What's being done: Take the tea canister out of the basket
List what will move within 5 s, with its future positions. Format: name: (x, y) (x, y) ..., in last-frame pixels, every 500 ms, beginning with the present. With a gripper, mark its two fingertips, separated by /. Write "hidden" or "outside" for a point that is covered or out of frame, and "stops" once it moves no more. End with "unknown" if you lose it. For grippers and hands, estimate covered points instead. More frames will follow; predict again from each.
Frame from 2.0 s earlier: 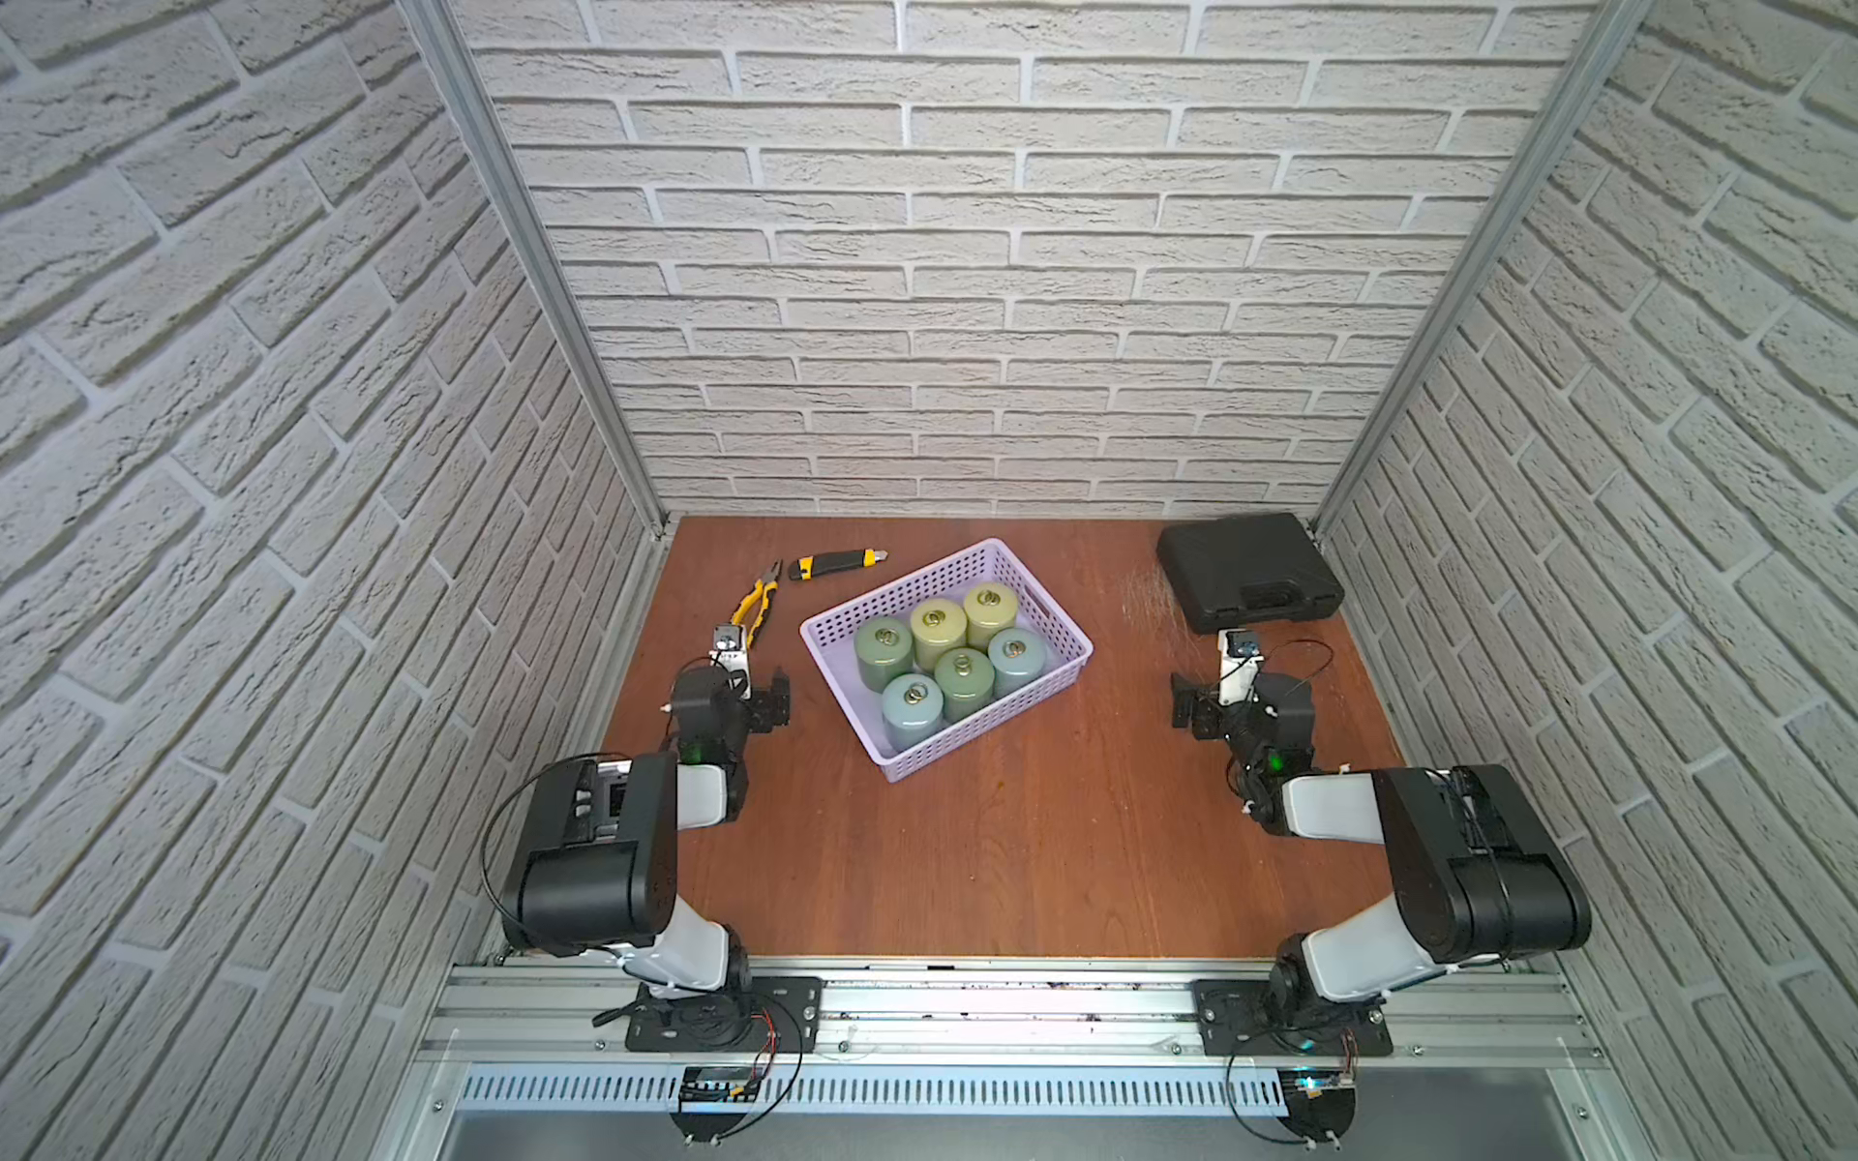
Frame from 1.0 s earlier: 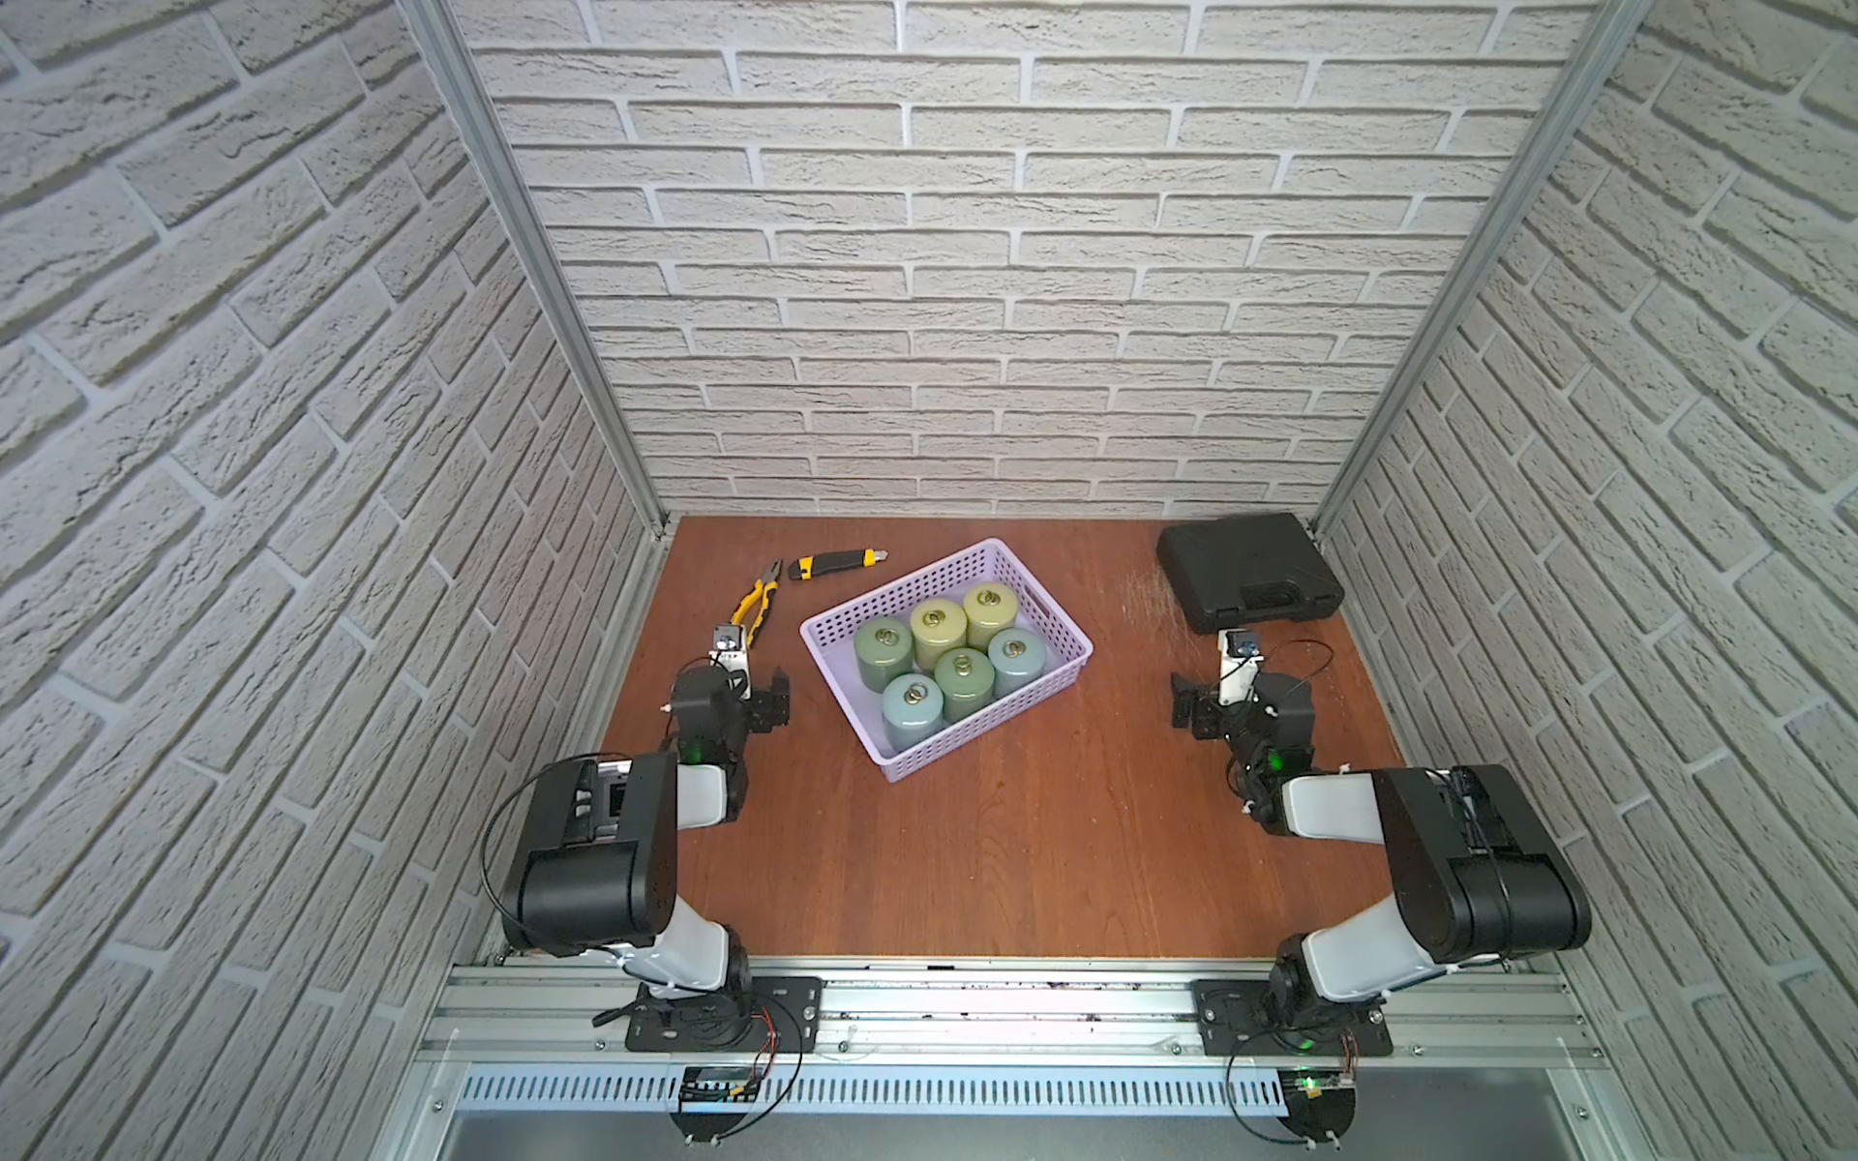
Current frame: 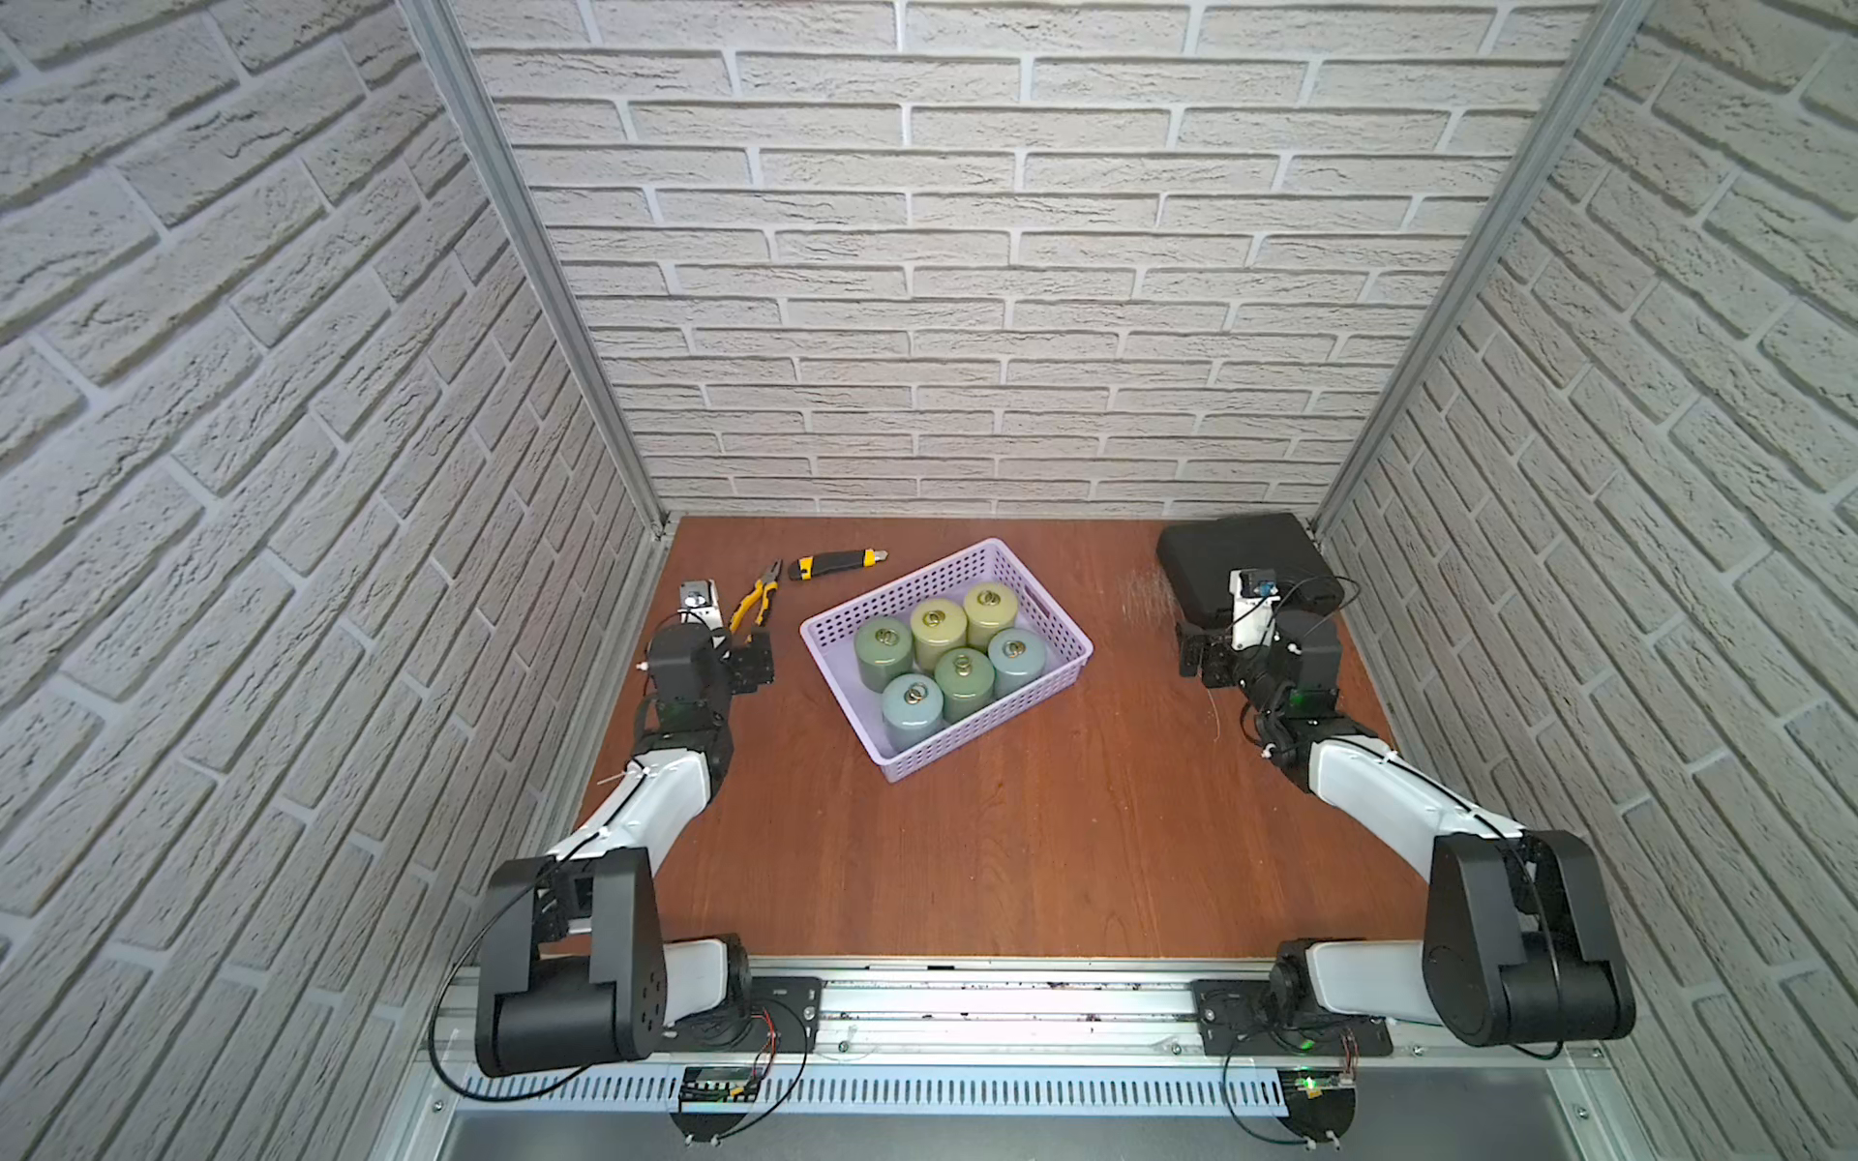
lavender plastic basket: (943, 656) (943, 656) (943, 656) (944, 656) (945, 656) (946, 656) (962, 658) (986, 661) (1007, 665) stops
pale blue tea canister: (912, 711) (912, 711) (912, 711) (911, 711) (909, 710) (907, 709) (912, 704) (926, 699) (943, 697) stops
pale blue tea canister: (1016, 662) (1016, 662) (1016, 662) (1016, 662) (1015, 663) (1014, 664) (1024, 672) (1043, 685) (1063, 697) stops
green tea canister: (964, 685) (964, 685) (964, 685) (964, 685) (963, 685) (961, 685) (969, 687) (984, 691) (1002, 697) stops
green tea canister: (883, 653) (883, 653) (883, 653) (883, 653) (883, 650) (883, 648) (898, 643) (924, 639) (949, 639) stops
yellow tea canister: (938, 633) (938, 633) (938, 633) (938, 633) (938, 633) (938, 633) (953, 633) (980, 636) (1007, 641) stops
yellow tea canister: (990, 615) (990, 615) (990, 615) (990, 615) (990, 615) (990, 615) (1008, 623) (1038, 635) (1065, 647) stops
robot's left gripper: (682, 639)/(756, 631) (714, 641)/(788, 620) (745, 688)/(807, 647) (779, 699)/(836, 656) (792, 700)/(848, 657) (796, 703)/(850, 660) (807, 698)/(857, 659) (833, 670)/(877, 640) (849, 676)/(894, 648) (852, 671)/(904, 646) (882, 637)/(952, 637)
robot's right gripper: (1176, 626)/(1243, 620) (1139, 616)/(1196, 617) (1085, 617)/(1131, 615) (1058, 624)/(1094, 619) (1055, 641)/(1074, 637) (1061, 635)/(1069, 634) (1077, 654)/(1085, 653) (1104, 675)/(1112, 676) (1126, 696)/(1135, 697) (1128, 697)/(1138, 698) (1126, 678)/(1185, 687)

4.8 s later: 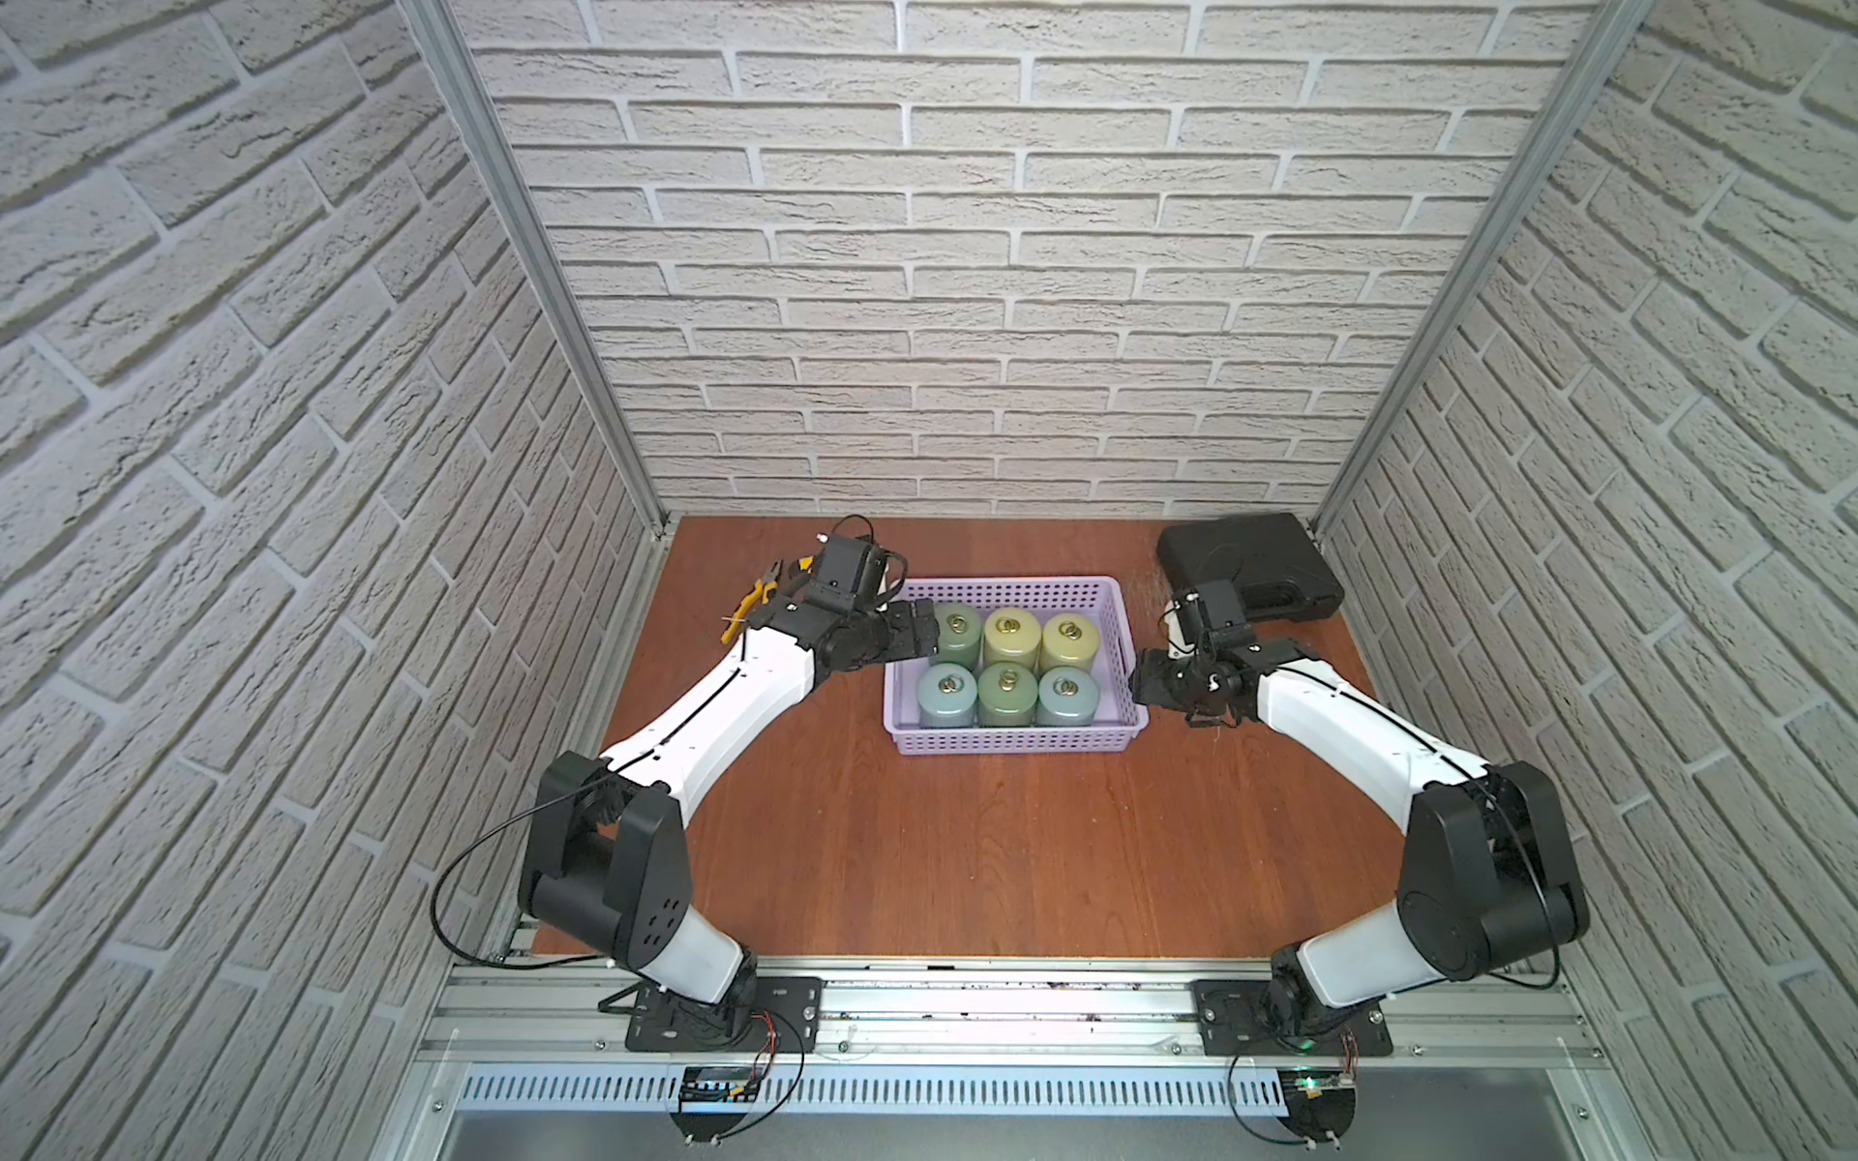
pale blue tea canister: (946, 697) (946, 697) (946, 697) (946, 697) (946, 697) (946, 697) (941, 697) (931, 684) (925, 691) (943, 736) (975, 793)
robot's left gripper: (871, 643)/(937, 631) (892, 648)/(960, 661) (912, 663)/(973, 693) (922, 672)/(980, 706) (922, 682)/(976, 717) (927, 684)/(974, 715) (921, 683)/(970, 712) (912, 658)/(964, 688) (898, 653)/(954, 685) (916, 704)/(972, 745) (955, 755)/(1009, 803)
robot's right gripper: (1129, 684)/(1170, 691) (1132, 680)/(1199, 684) (1141, 717)/(1209, 714) (1143, 726)/(1211, 722) (1144, 726)/(1212, 722) (1147, 729)/(1216, 725) stops

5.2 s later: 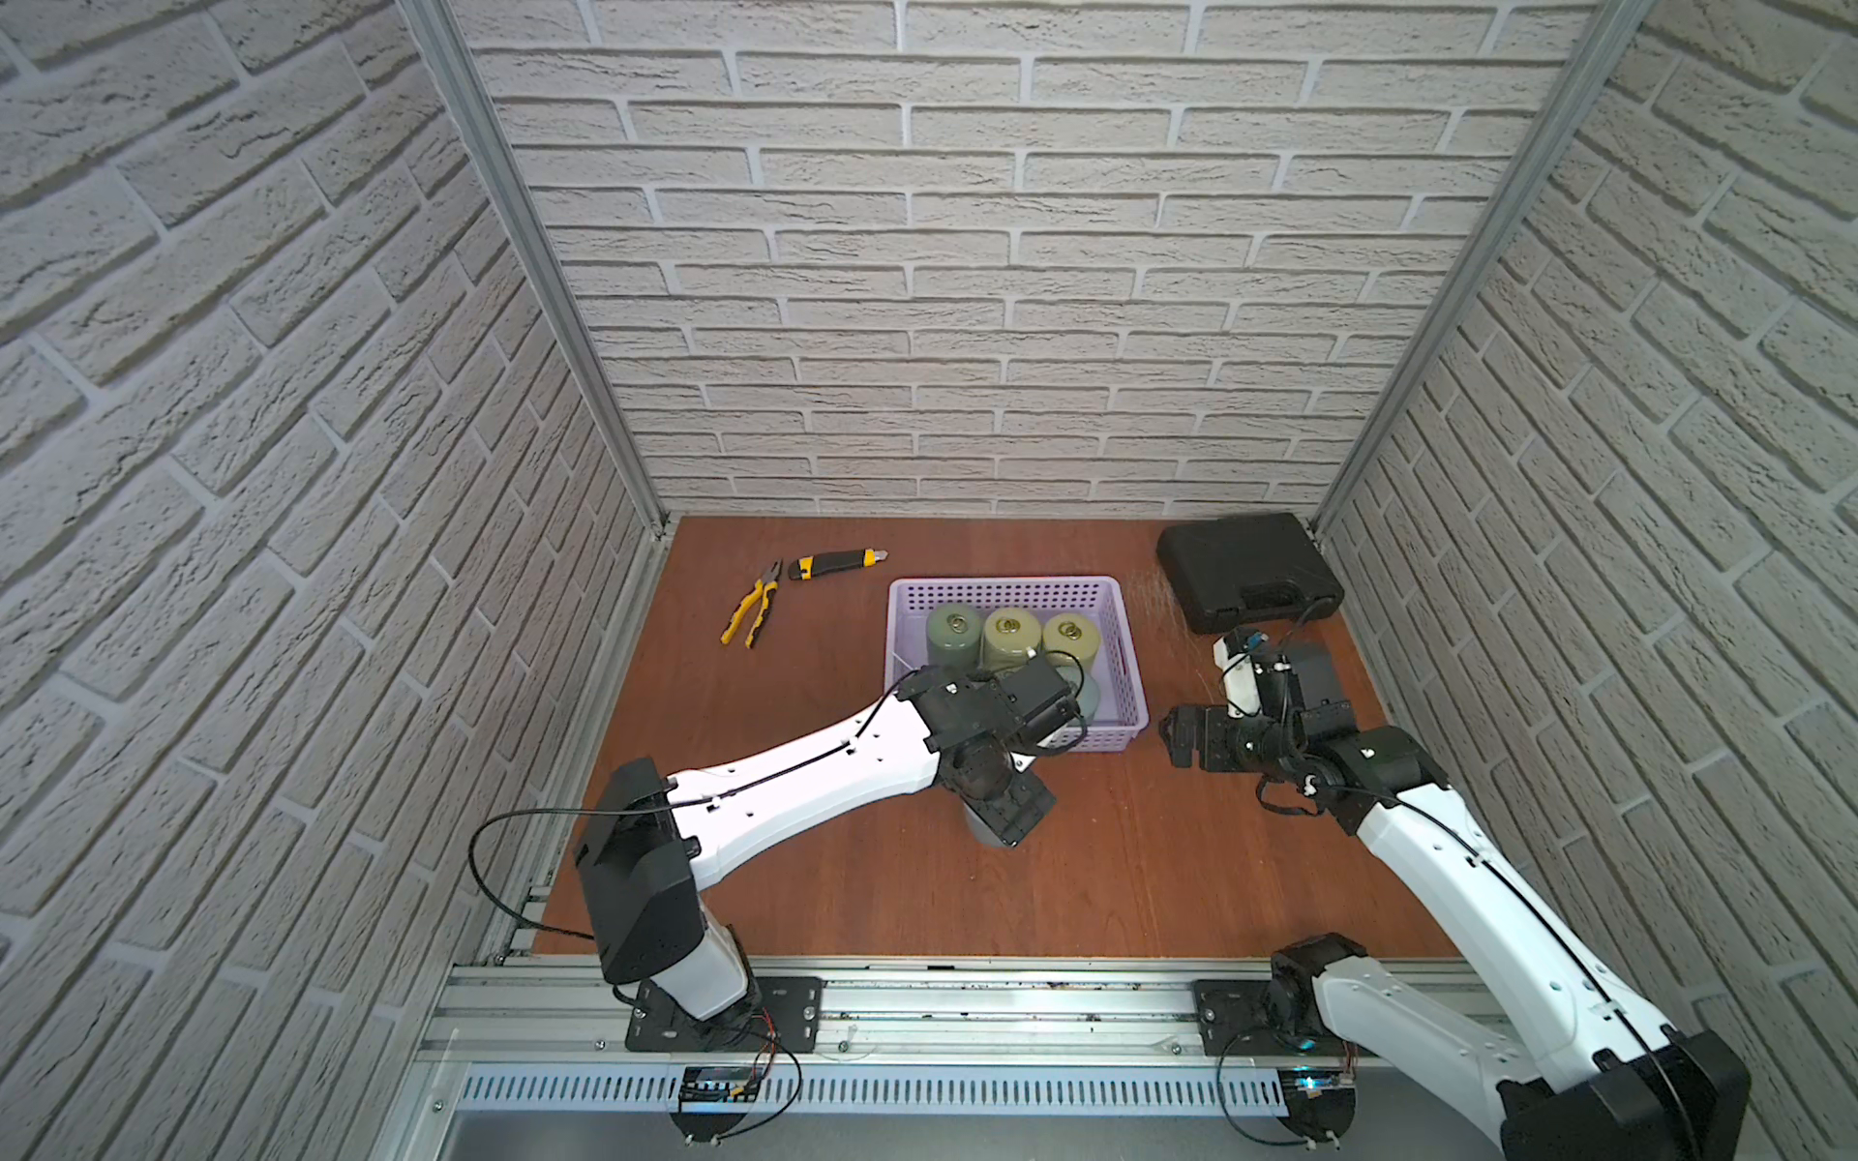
pale blue tea canister: (993, 813) (1028, 856) (1039, 894) stops
robot's left gripper: (974, 772)/(1026, 823) (1010, 815)/(1060, 871) (1022, 854)/(1071, 915) (1015, 869)/(1063, 930) (1017, 874)/(1066, 934) (1008, 869)/(1067, 936) (989, 808)/(1059, 862) (930, 743)/(1008, 774) (869, 728)/(950, 740) (845, 729)/(927, 733) (839, 733)/(921, 736)
robot's right gripper: (1160, 729)/(1232, 731) (1172, 732)/(1246, 737) (1178, 736)/(1254, 741) (1182, 740)/(1258, 746) (1186, 743)/(1263, 749) (1182, 747)/(1258, 748) (1158, 752)/(1226, 742) (1137, 736)/(1199, 725) (1098, 724)/(1159, 708) (1064, 711)/(1122, 687) (1049, 707)/(1106, 683)

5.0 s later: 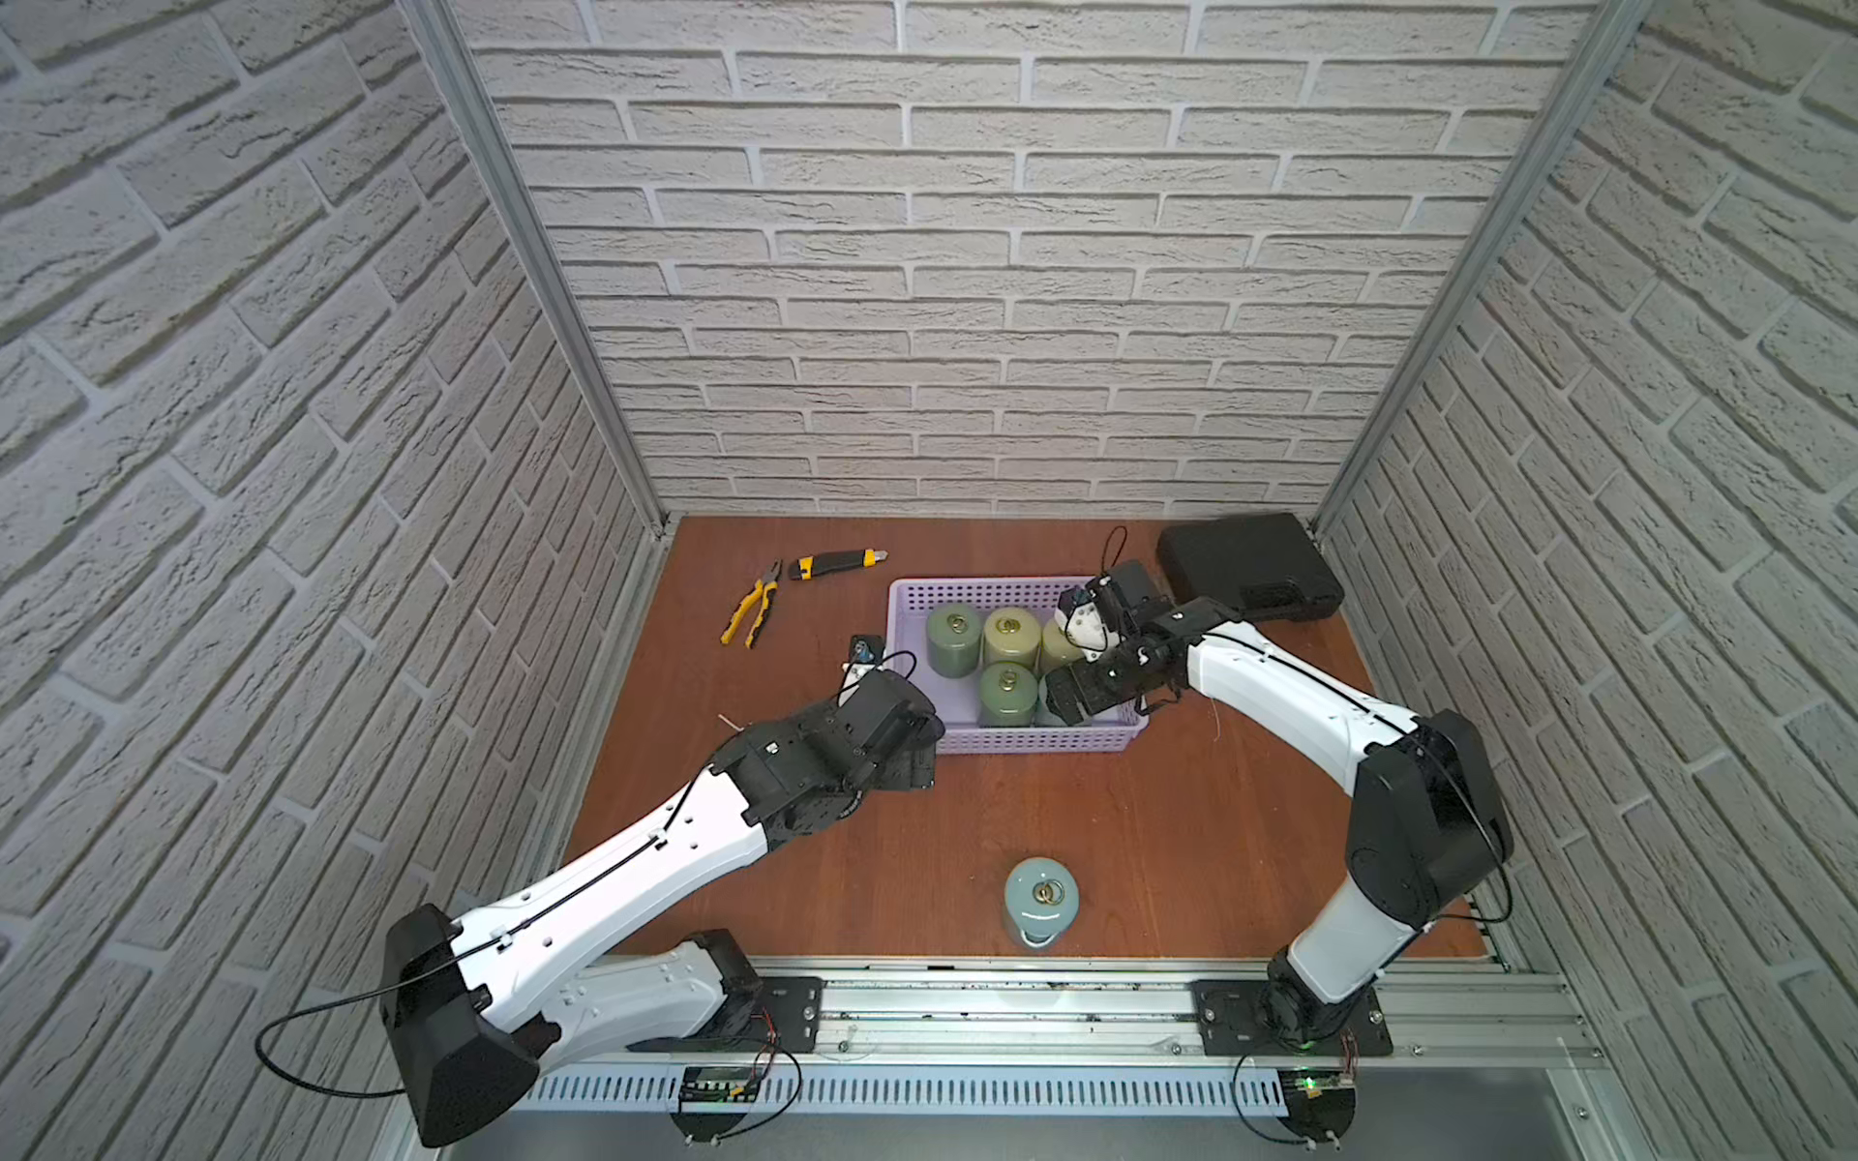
pale blue tea canister: (1065, 697) (1065, 697) (1065, 697) (1066, 696) (1070, 694) (1078, 687) (1099, 704) (1124, 757) (1141, 806) (1145, 844) (1145, 872)
robot's right gripper: (1049, 707)/(1106, 683) (1041, 710)/(1097, 689) (1037, 709)/(1089, 689) (1040, 709)/(1091, 690) (1042, 700)/(1094, 683) (1051, 682)/(1106, 665) (1074, 686)/(1132, 671) (1102, 747)/(1164, 732) (1123, 796)/(1188, 784) (1126, 841)/(1193, 831) (1118, 868)/(1184, 858)

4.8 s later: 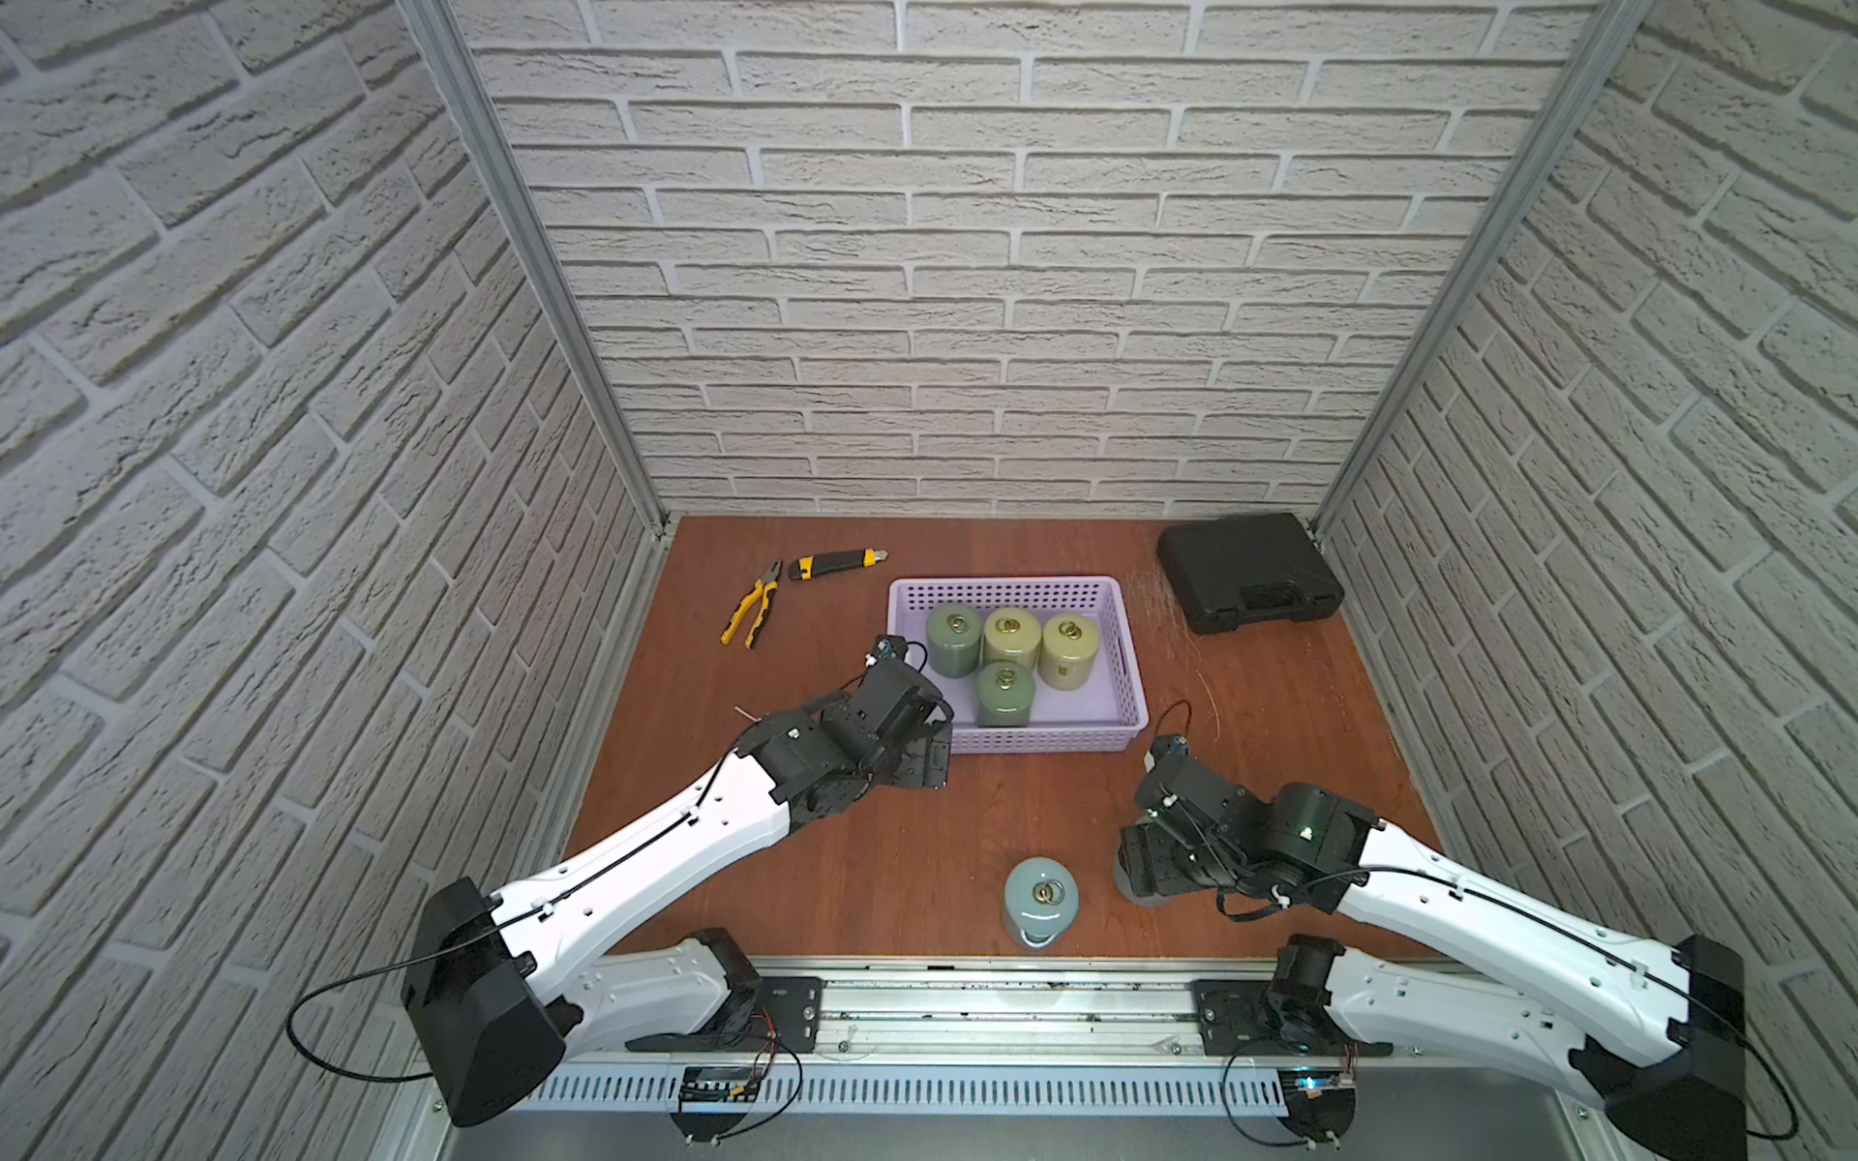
robot's left gripper: (860, 733)/(939, 742) (864, 727)/(942, 737) (869, 726)/(947, 738) (871, 728)/(948, 739) (891, 715)/(966, 731) (917, 693)/(991, 709) (942, 680)/(1015, 691) (959, 675)/(1030, 685) (968, 681)/(1038, 692) stops
robot's right gripper: (1123, 859)/(1190, 848) (1110, 877)/(1177, 867) (1106, 892)/(1173, 883) (1102, 891)/(1174, 882) (1096, 865)/(1175, 856) (1111, 823)/(1191, 810) (1124, 810)/(1203, 798) (1141, 802)/(1221, 793) (1151, 804)/(1230, 796) stops

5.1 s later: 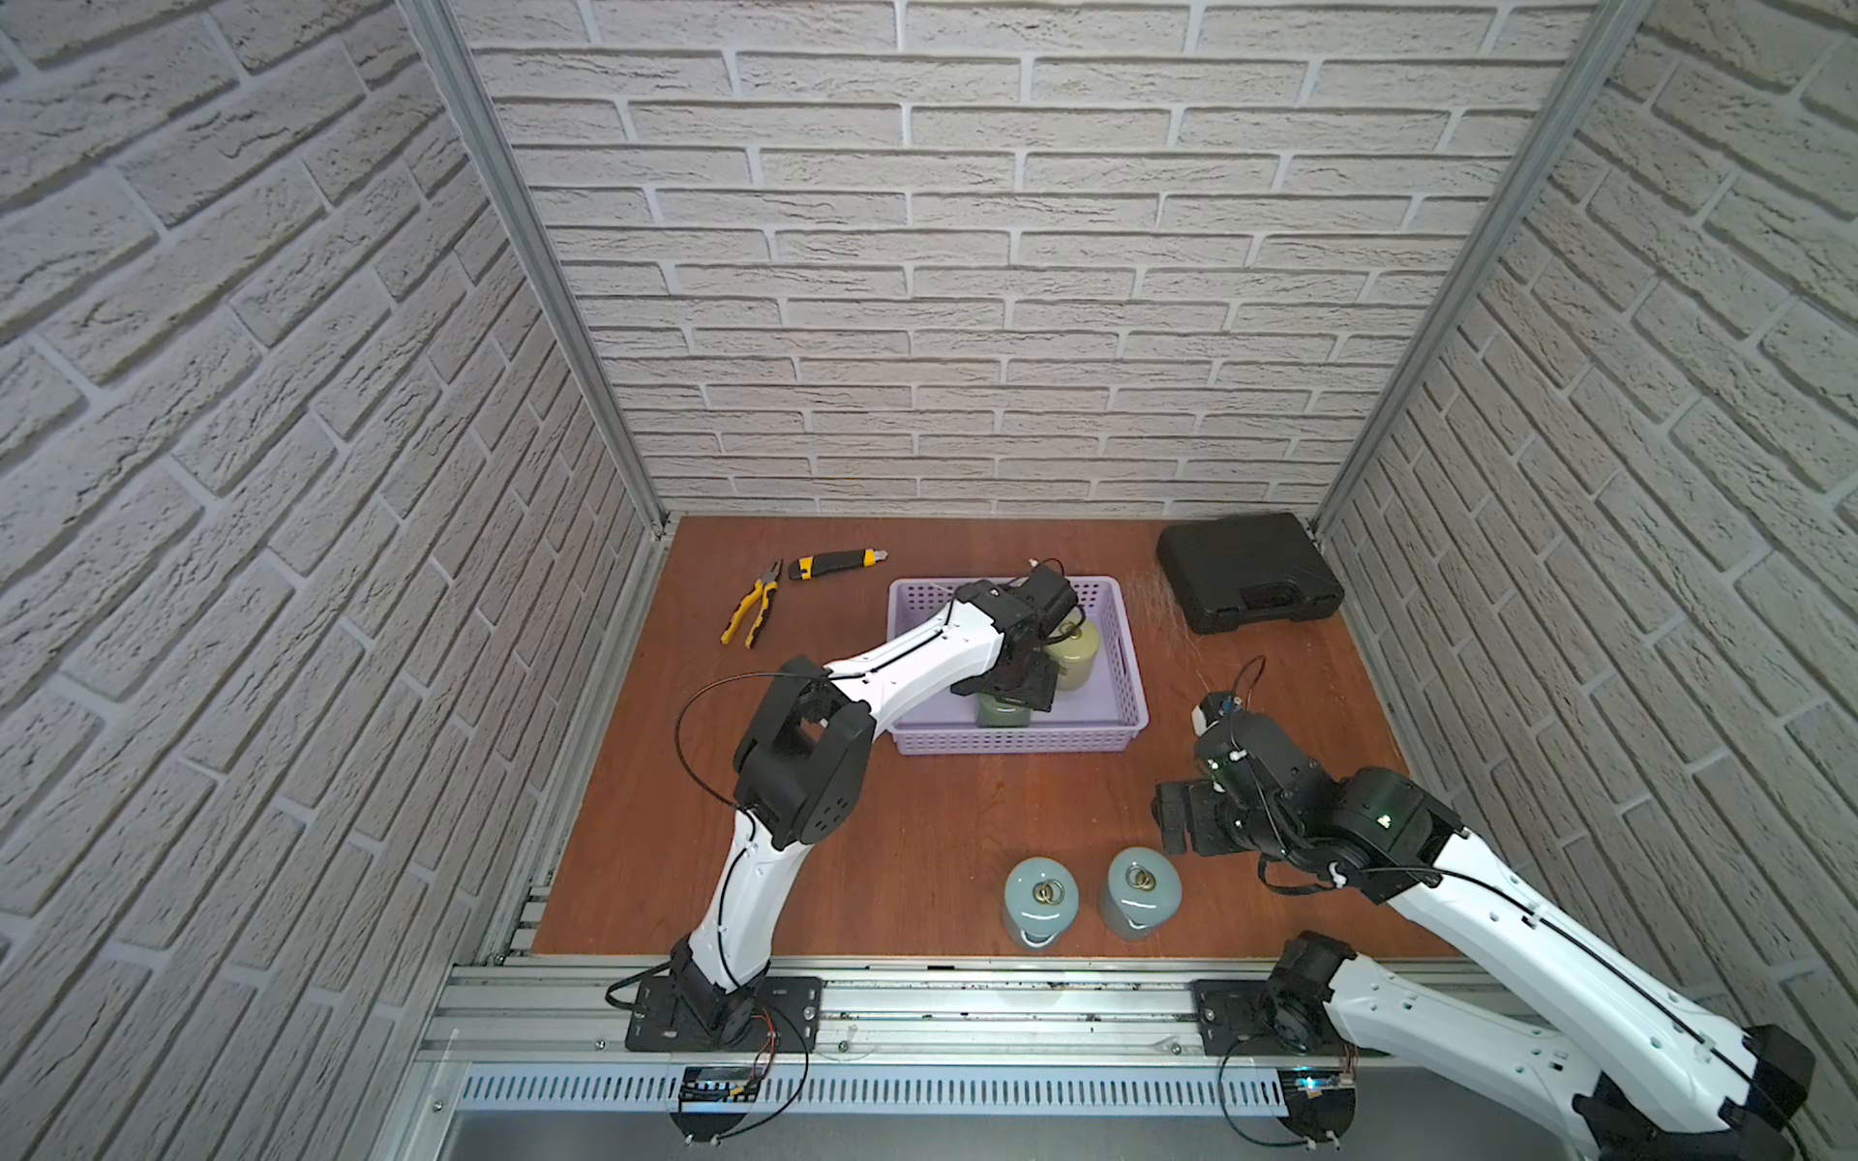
green tea canister: (1002, 697) (989, 688) (977, 682) (957, 712) (944, 770) (941, 830) (941, 872) (941, 889) stops
robot's left gripper: (977, 688)/(1036, 698) (962, 676)/(1022, 686) (948, 655)/(1012, 667) (923, 683)/(990, 698) (910, 746)/(977, 770) (913, 803)/(980, 836) (916, 843)/(981, 881) (915, 864)/(979, 901) (911, 874)/(975, 909) (906, 870)/(981, 907) (877, 835)/(960, 855)
robot's right gripper: (1155, 808)/(1236, 800) (1156, 806)/(1236, 798) (1143, 796)/(1223, 789) (1134, 786)/(1213, 780) (1131, 778)/(1210, 776) (1127, 774)/(1206, 775) (1128, 768)/(1207, 770) (1132, 771)/(1212, 770) (1132, 770)/(1212, 769) (1120, 752)/(1199, 748) (1086, 715)/(1155, 697)

